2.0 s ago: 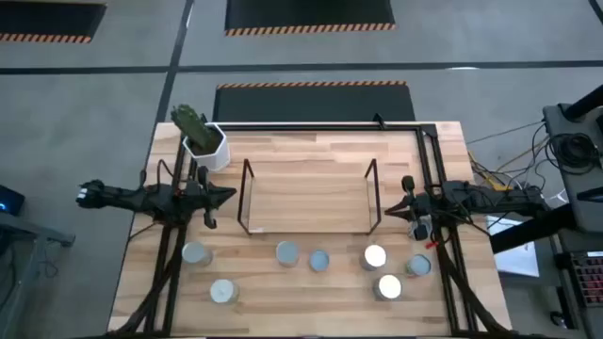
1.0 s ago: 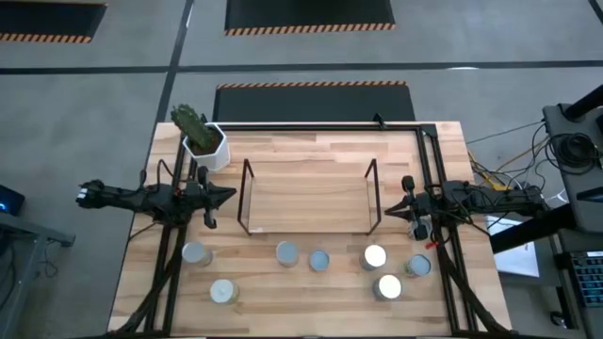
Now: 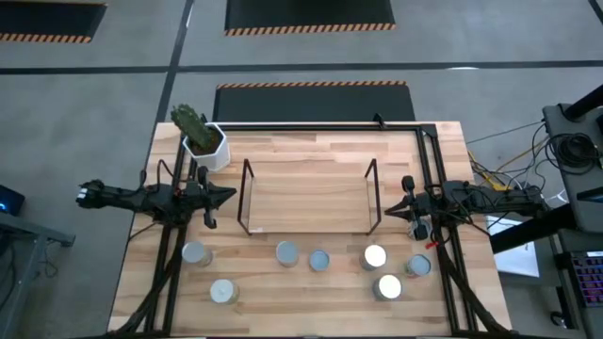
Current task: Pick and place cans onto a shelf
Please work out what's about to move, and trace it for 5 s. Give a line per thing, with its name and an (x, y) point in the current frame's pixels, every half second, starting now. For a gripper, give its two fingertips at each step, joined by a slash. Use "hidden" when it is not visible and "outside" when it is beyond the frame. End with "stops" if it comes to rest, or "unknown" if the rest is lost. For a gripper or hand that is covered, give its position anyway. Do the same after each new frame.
robot's left gripper: (236, 191)/(236, 191) (236, 191)/(236, 191) (236, 191)/(236, 191) (236, 191)/(236, 191) (236, 191)/(236, 191) (236, 191)/(236, 191) (218, 175)/(218, 175) (205, 165)/(205, 165) stops
robot's right gripper: (382, 215)/(382, 215) (382, 215)/(382, 215) (382, 215)/(382, 215) (382, 210)/(382, 210) (388, 203)/(388, 202) (391, 192)/(391, 192) (378, 189)/(378, 189) (347, 190)/(347, 190) (317, 196)/(317, 196) (311, 228)/(311, 228) (328, 254)/(328, 254)

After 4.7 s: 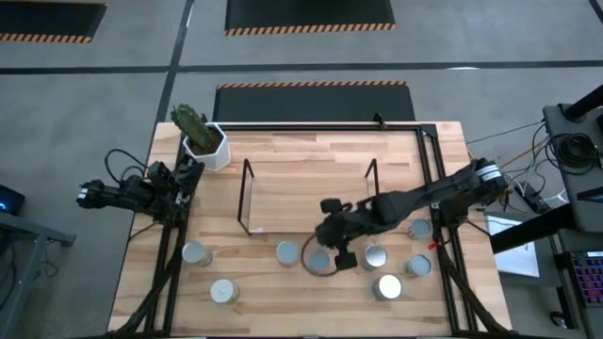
short can with grey lid: (319, 261) (319, 261) hidden hidden hidden hidden hidden (271, 216) stops
robot's right gripper: (321, 242)/(321, 241) (325, 256)/(325, 256) (319, 266)/(316, 249) (321, 272)/(316, 249) (321, 273)/(318, 252) (329, 261)/(327, 241) (282, 213)/(282, 193) (274, 222)/(273, 204) (272, 224)/(272, 203) (282, 214)/(281, 198) (293, 209)/(293, 209)

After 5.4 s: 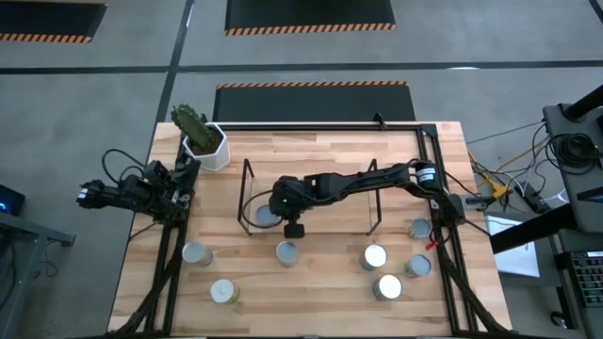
robot's right gripper: (277, 213)/(277, 213) (278, 219)/(278, 219) (283, 244)/(283, 244) (287, 246)/(287, 246) (287, 251)/(287, 235) (288, 258)/(287, 232) (283, 262)/(280, 236) (293, 263)/(291, 238) (291, 264)/(289, 241) (287, 266)/(285, 246) (292, 214)/(300, 197)

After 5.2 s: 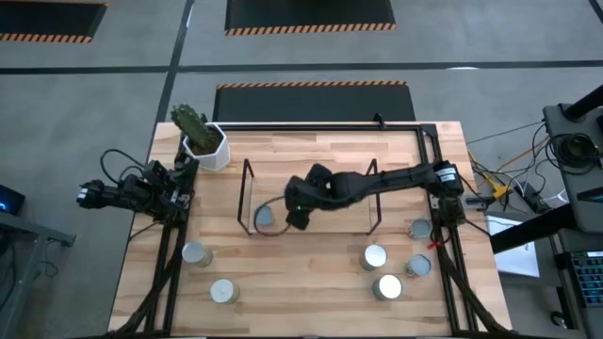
robot's left gripper: (200, 162)/(200, 162) (200, 162)/(200, 162) (199, 162)/(199, 162) (199, 162)/(199, 162) (199, 162)/(199, 162) (199, 162)/(199, 162) (201, 178)/(201, 178) (254, 194)/(254, 194) (283, 214)/(283, 214) (287, 212)/(287, 212) (290, 216)/(290, 216)
robot's right gripper: (294, 200)/(303, 184) (293, 191)/(302, 175) (296, 192)/(306, 175) (308, 208)/(313, 195) (298, 195)/(299, 195) (296, 191)/(296, 191) (313, 218)/(313, 218) (336, 223)/(336, 223) (364, 239)/(364, 238) (392, 251)/(392, 251) (381, 261)/(385, 256)

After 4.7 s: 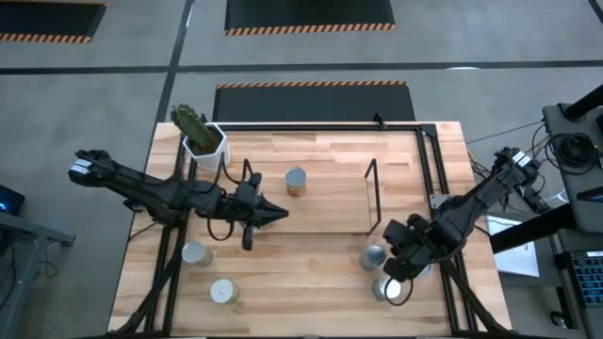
can with shiny silver lid: (373, 257) (373, 257) (373, 257) hidden hidden hidden (360, 253) (359, 252) (359, 252) hidden hidden
robot's right gripper: (391, 252)/(391, 251) (377, 262)/(387, 249) (373, 265)/(387, 245) (371, 270)/(383, 248) (372, 267)/(380, 253) (369, 265)/(376, 250) (367, 256)/(370, 233) (362, 253)/(367, 230) (363, 263)/(364, 238) stops

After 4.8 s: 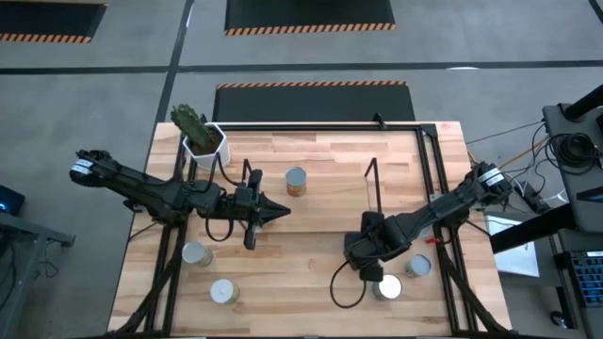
can with orange label: (296, 182) (297, 183) (297, 183) (297, 183) (297, 183) (292, 181) (289, 181) (286, 181) (282, 181) stops
wooden shelf with black frame: (309, 202) (310, 202) (310, 202) (310, 202) (310, 202) (304, 202) (301, 202) (298, 202) (292, 202) stops
robot's right gripper: (362, 263)/(364, 239) (360, 263)/(363, 239) (360, 262)/(362, 238) (359, 264)/(362, 240) (359, 264)/(361, 240) (350, 266)/(351, 242) (363, 262)/(363, 246) (369, 250)/(369, 250) (349, 255)/(349, 255) (347, 254)/(347, 254) (352, 256)/(352, 256)

